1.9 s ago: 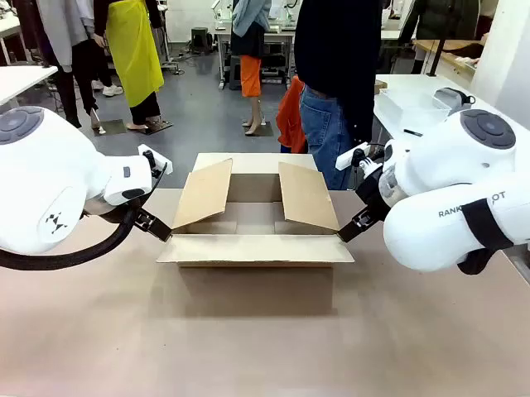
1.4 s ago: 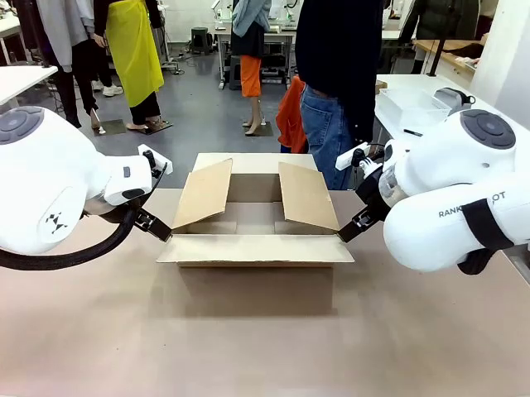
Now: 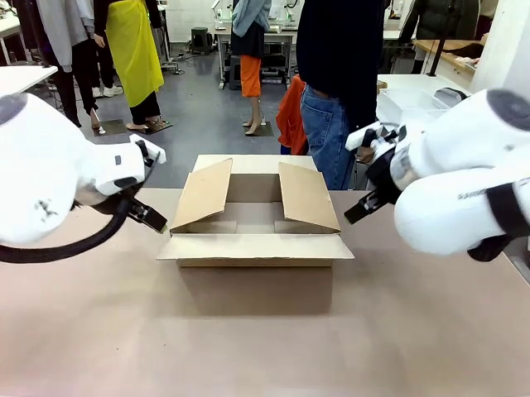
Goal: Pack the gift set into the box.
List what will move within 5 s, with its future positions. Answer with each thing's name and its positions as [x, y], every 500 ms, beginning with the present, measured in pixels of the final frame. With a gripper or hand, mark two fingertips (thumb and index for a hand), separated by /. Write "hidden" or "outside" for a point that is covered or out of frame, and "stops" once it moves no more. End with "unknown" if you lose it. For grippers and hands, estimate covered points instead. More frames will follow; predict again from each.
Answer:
hand on the right: outside outside outside [403, 77]/[406, 83] [445, 100]/[462, 99] [463, 78]/[479, 76] outside [405, 96]/[418, 94] [422, 92]/[436, 91] outside outside
robot's left gripper: [163, 233]/[134, 215] [105, 195]/[79, 194] outside outside outside [138, 128]/[115, 155] [164, 156]/[137, 173] [192, 163]/[157, 173] [237, 160]/[202, 167] [241, 167]/[205, 173] [240, 183]/[203, 181]
robot's right gripper: [375, 203]/[346, 222] [424, 186]/[393, 185] outside outside outside [413, 173]/[379, 157] [375, 187]/[336, 181] [342, 193]/[303, 194] [332, 192]/[296, 201] stops

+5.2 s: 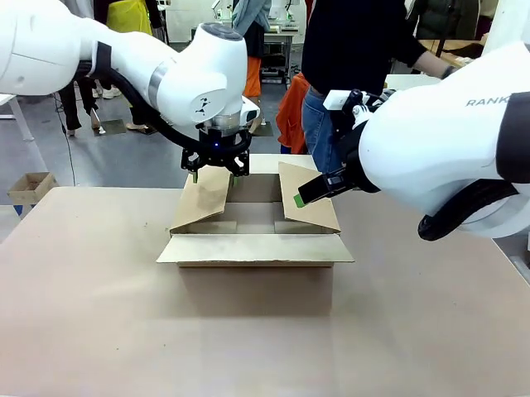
hand on the left: outside outside outside outside [346, 165]/[337, 168] [348, 166]/[338, 169] [360, 163]/[350, 166] [368, 161]/[357, 164] [359, 163]/[348, 166] [355, 165]/[344, 168] [362, 164]/[352, 168]
hand on the right: outside [421, 91]/[436, 85] [412, 94]/[425, 92] [413, 92]/[427, 88] outside outside outside outside outside outside outside
robot's left gripper: [235, 186]/[198, 181] [226, 181]/[190, 174] [200, 160]/[161, 153] [160, 163]/[120, 168] [159, 184]/[126, 200] [158, 181]/[123, 194] stops
robot's right gripper: [333, 192]/[298, 201] [334, 192]/[298, 201] [334, 192]/[298, 201] [334, 193]/[298, 201] [334, 193]/[298, 201] [334, 192]/[296, 203] [333, 166]/[291, 180] [312, 159]/[275, 180] [297, 182]/[263, 196] [312, 180]/[280, 197] [332, 165]/[298, 182]

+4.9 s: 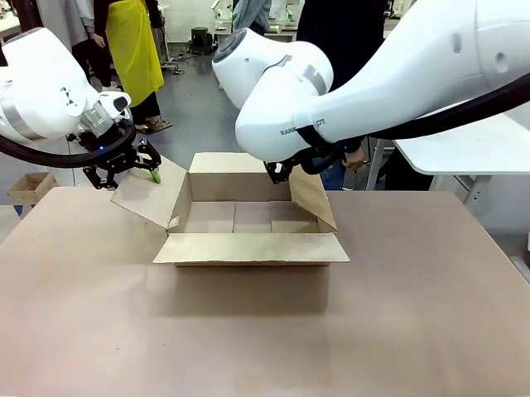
white plastic basket: hidden hidden hidden hidden hidden hidden hidden [364, 125] [336, 117] [285, 112] [252, 141]
gray zippered pencil pouch: hidden hidden hidden hidden hidden hidden hidden hidden [337, 107] [295, 103] [262, 130]
white digital clock: hidden hidden hidden hidden hidden hidden hidden hidden hidden [295, 114] [275, 142]
hand on the left: [362, 165]/[351, 168] [364, 164]/[354, 167] outside outside outside outside [345, 108]/[345, 127] [330, 114]/[332, 128] [296, 99]/[294, 111] [243, 88]/[234, 96] [200, 115]/[188, 121]
hand on the right: outside outside outside outside outside outside outside outside outside [330, 101]/[334, 122] [310, 126]/[319, 139]
robot's right gripper: [328, 168]/[294, 185] [368, 166]/[329, 178] [384, 184]/[345, 185] [385, 177]/[345, 181] stops

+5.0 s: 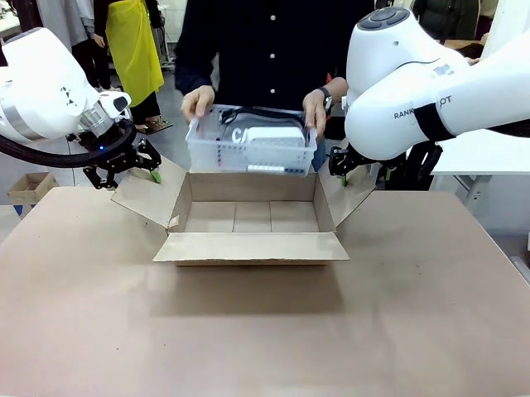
white plastic basket: [252, 141] [248, 188] [248, 207] [248, 212] stops
gray zippered pencil pouch: [262, 130] [258, 179] [257, 201] [257, 207] stops
white digital clock: [275, 142] [272, 193] [271, 214] [271, 220] stops
black pen: [219, 152] [213, 201] [214, 221] [214, 227] [214, 227] [214, 227] [214, 227] [214, 227] hidden hidden hidden
hand on the left: [200, 115]/[188, 121] [198, 160]/[182, 171] [211, 175]/[184, 192] [215, 166]/[195, 179] outside outside outside [152, 163]/[160, 167] [210, 182]/[208, 194] [201, 176]/[205, 194] [157, 215]/[163, 243]
hand on the right: [310, 126]/[319, 139] [305, 172]/[317, 185] [298, 181]/[316, 202] [301, 165]/[313, 184] [303, 163]/[310, 171] [308, 159]/[313, 168] [312, 172]/[319, 185] [354, 164]/[344, 168] [289, 189]/[295, 195] [304, 174]/[310, 179] [302, 176]/[329, 195]
robot's left gripper: [158, 181]/[123, 194] [158, 181]/[123, 194] [158, 181]/[123, 194] [158, 181]/[123, 194] [143, 145]/[116, 168] [42, 132]/[56, 171] [51, 125]/[63, 163] [49, 129]/[61, 167] stops
robot's right gripper: [385, 178]/[345, 182] [385, 178]/[345, 182] [385, 178]/[345, 182] [385, 178]/[345, 182] [393, 168]/[353, 160] [432, 179]/[423, 145] [423, 176]/[412, 143] [429, 175]/[417, 143] stops

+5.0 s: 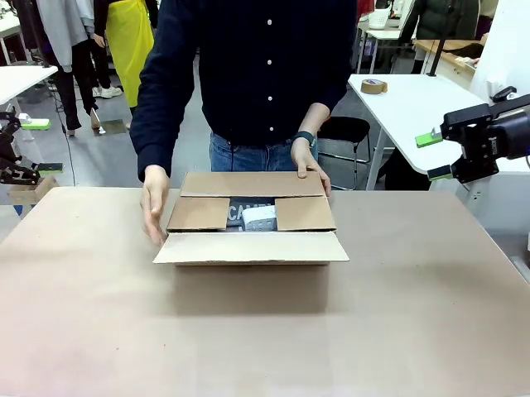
brown cardboard box: [252, 218] [252, 218] [256, 233] [257, 241] [253, 241] stops
hand on the left: [157, 215]/[163, 243] [197, 216]/[190, 241] [206, 198]/[183, 209] [223, 182]/[191, 183] [225, 182]/[196, 189] [224, 182]/[200, 199] stops
hand on the right: [302, 176]/[329, 195] [259, 175]/[272, 181] [285, 196]/[299, 204] [299, 213]/[316, 231] [296, 200]/[312, 222] [294, 181]/[308, 203] [294, 181]/[309, 203] [294, 181]/[308, 202] [295, 179]/[308, 200] [296, 174]/[308, 195] [296, 175]/[307, 193]
robot's left gripper: [49, 129]/[61, 167] [49, 129]/[61, 167] [49, 129]/[61, 167] [49, 129]/[61, 167] [49, 129]/[61, 167] [138, 119]/[143, 138] [164, 148]/[167, 140] [167, 158]/[170, 148] [178, 173]/[180, 155] [209, 227]/[214, 196] [222, 236]/[226, 206]
robot's right gripper: [429, 175]/[417, 143] [429, 175]/[417, 143] [429, 175]/[417, 143] [429, 175]/[417, 143] [429, 175]/[417, 143] [311, 175]/[298, 165] [303, 130]/[296, 145] [306, 120]/[298, 135] [274, 151]/[278, 178] [266, 184]/[270, 209] [275, 195]/[275, 216]

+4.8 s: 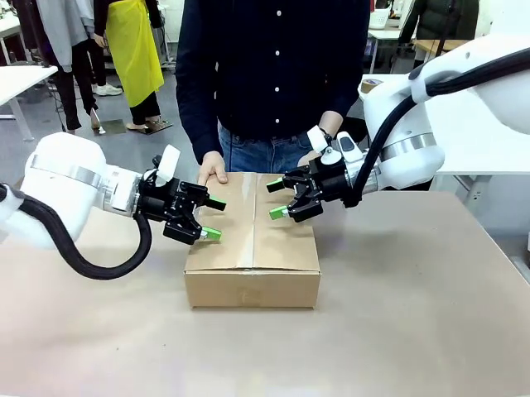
brown tape roll: [373, 87] [373, 87] [373, 87] [373, 87] [373, 87] [373, 87] [376, 85] [370, 88] [316, 112] [279, 114] [273, 123]
hand on the left: [224, 182]/[200, 197] [224, 182]/[200, 197] [224, 182]/[200, 197] [234, 175]/[220, 184] [240, 171]/[231, 176] outside [322, 160]/[313, 167] [344, 127]/[338, 135] [309, 120]/[315, 127] [257, 97]/[255, 102] [261, 161]/[252, 173]
hand on the right: [297, 171]/[308, 192] [295, 181]/[306, 195] [295, 181]/[306, 195] [296, 174]/[305, 182] [312, 159]/[318, 163] [342, 119]/[350, 118] [360, 84]/[372, 77] [367, 83]/[379, 82] [312, 104]/[327, 112] [277, 93]/[287, 114] [271, 104]/[281, 123]
robot's right gripper: [268, 191]/[270, 214] [284, 198]/[284, 218] stops

